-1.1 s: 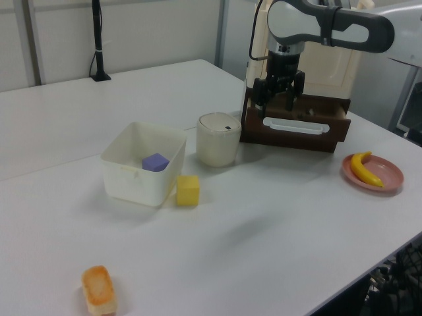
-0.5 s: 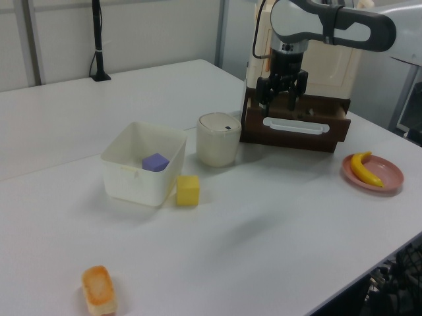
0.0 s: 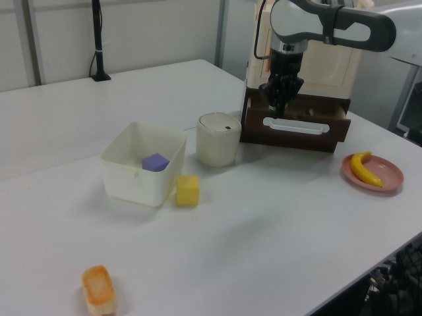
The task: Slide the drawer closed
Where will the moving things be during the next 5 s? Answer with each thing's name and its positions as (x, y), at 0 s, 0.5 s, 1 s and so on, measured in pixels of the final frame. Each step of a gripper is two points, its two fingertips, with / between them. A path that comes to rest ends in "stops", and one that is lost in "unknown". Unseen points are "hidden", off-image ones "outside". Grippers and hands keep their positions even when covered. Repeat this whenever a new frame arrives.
brown drawer with white handle: (297, 120) (297, 120) (297, 120) (297, 120) (297, 120) (297, 114) (296, 108) stops
gripper: (280, 115)/(273, 117) (277, 116)/(277, 116) (283, 122)/(283, 122) (287, 138)/(287, 138) (285, 138)/(285, 138) (292, 130)/(291, 130) (293, 123)/(292, 123) (289, 121)/(289, 121) (262, 118)/(261, 118) (259, 116)/(258, 116) (276, 110)/(270, 112)

